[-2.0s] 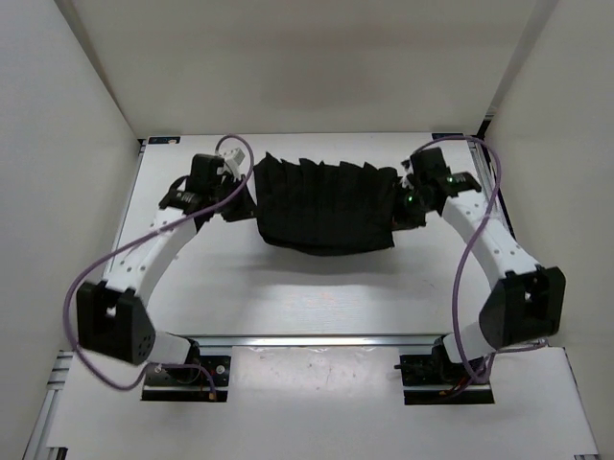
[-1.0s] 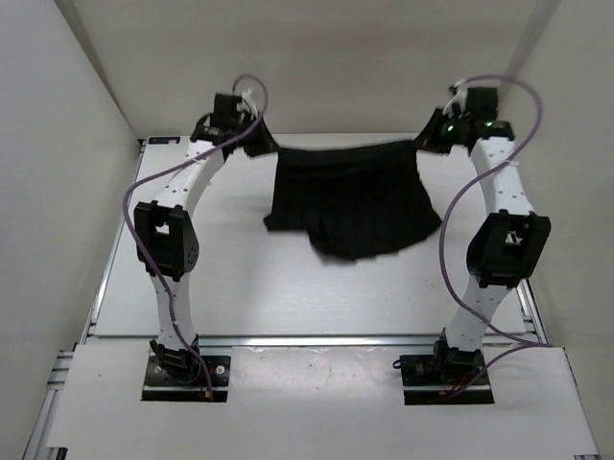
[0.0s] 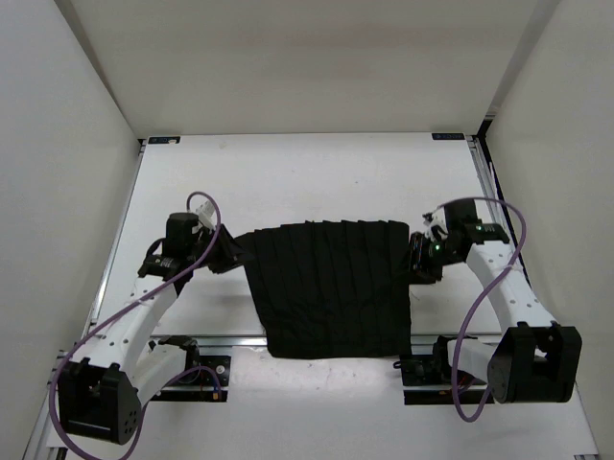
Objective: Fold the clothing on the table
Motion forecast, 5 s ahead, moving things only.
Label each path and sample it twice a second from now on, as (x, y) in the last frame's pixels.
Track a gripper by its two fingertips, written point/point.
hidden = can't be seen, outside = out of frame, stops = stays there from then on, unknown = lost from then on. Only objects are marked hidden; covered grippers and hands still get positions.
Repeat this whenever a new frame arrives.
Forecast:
black pleated skirt: (331, 286) (331, 286) (333, 246) (331, 232) stops
robot's left gripper: (250, 260)/(254, 258) (270, 272)/(270, 272) (275, 230)/(275, 230) (278, 212)/(303, 209) (290, 242)/(313, 228) (282, 241)/(304, 225) (277, 229)/(300, 212) (275, 219)/(299, 201) (269, 231)/(287, 216) (233, 218)/(247, 205) (234, 211)/(248, 200)
robot's right gripper: (392, 278)/(400, 282) (374, 276)/(374, 276) (370, 243)/(370, 243) (362, 195)/(365, 196) (310, 219)/(310, 219) (304, 213)/(304, 213) (308, 216)/(308, 216) (310, 200)/(310, 200) (303, 209)/(303, 209) (385, 193)/(400, 203) (408, 201)/(423, 213)

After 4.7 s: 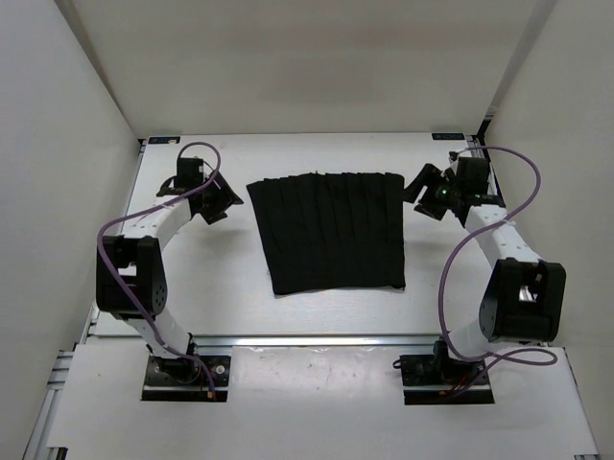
black pleated skirt: (331, 231) (331, 231) (331, 231) (331, 231) (331, 231) (332, 230) (331, 229) (326, 229) (318, 248) (317, 238) (313, 232)
robot's left gripper: (227, 214)/(242, 202) (241, 221)/(256, 212) (245, 277)/(263, 270) (260, 282)/(277, 275) (275, 286)/(285, 281) (280, 286)/(284, 284) (283, 284)/(283, 284) (263, 264)/(263, 264) (255, 264)/(255, 264) (256, 242)/(256, 242) (240, 208)/(247, 199)
robot's right gripper: (399, 196)/(415, 207) (405, 211)/(420, 223) (393, 269)/(409, 280) (396, 280)/(411, 290) (394, 281)/(406, 289) (400, 276)/(410, 284) (399, 276)/(399, 276) (394, 269)/(394, 269) (392, 258)/(392, 258) (383, 224)/(383, 224) (380, 178)/(388, 185)

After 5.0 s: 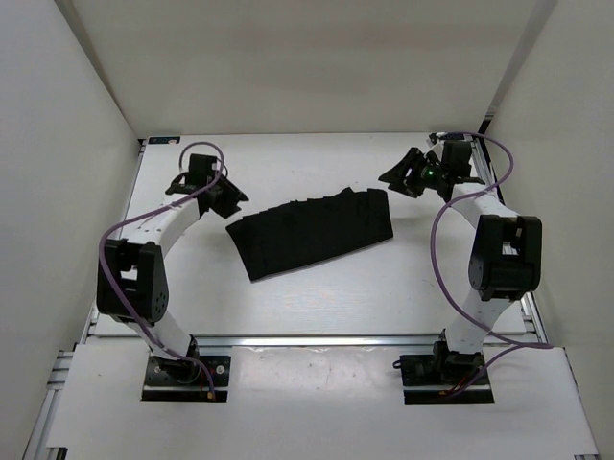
black pleated skirt: (313, 232) (313, 232) (313, 232) (316, 235) (324, 240) (328, 248) (333, 246) (333, 243) (334, 242) (325, 239) (314, 237)
robot's left gripper: (240, 208)/(247, 199) (252, 246)/(256, 242) (236, 254)/(242, 251) (237, 255)/(243, 252) (262, 251)/(268, 249) (269, 202)/(277, 198) (314, 233)/(316, 231) (330, 219)/(331, 219) (328, 228)/(328, 228) stops
robot's right gripper: (380, 178)/(388, 185) (394, 202)/(408, 209) (391, 208)/(403, 218) (362, 227)/(366, 233) (378, 240)/(378, 240) (384, 266)/(384, 266) (393, 258)/(393, 258) (392, 257)/(392, 257) (393, 253)/(393, 253) (380, 220)/(380, 220) (338, 219)/(338, 219)

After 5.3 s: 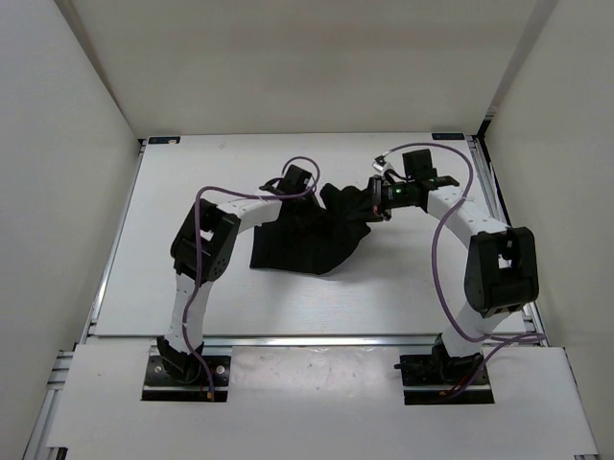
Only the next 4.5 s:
black pleated skirt: (311, 236) (314, 235) (318, 231) (323, 228) (315, 232) (309, 233) (306, 235) stops
robot's left gripper: (322, 224)/(327, 221) (266, 188)/(273, 183) (252, 249)/(260, 246) (282, 246)/(289, 243) (279, 250)/(286, 246) (224, 219)/(229, 216) (286, 243)/(287, 242) (279, 266)/(280, 265) (235, 243)/(247, 235) (217, 273)/(232, 264)
robot's right gripper: (346, 219)/(346, 219) (362, 218)/(362, 218) (361, 214)/(361, 214) (324, 207)/(324, 207) (287, 219)/(295, 224) (320, 204)/(322, 205) (325, 222)/(325, 223) (329, 216)/(330, 217) (372, 216)/(380, 222) (384, 245)/(391, 253)

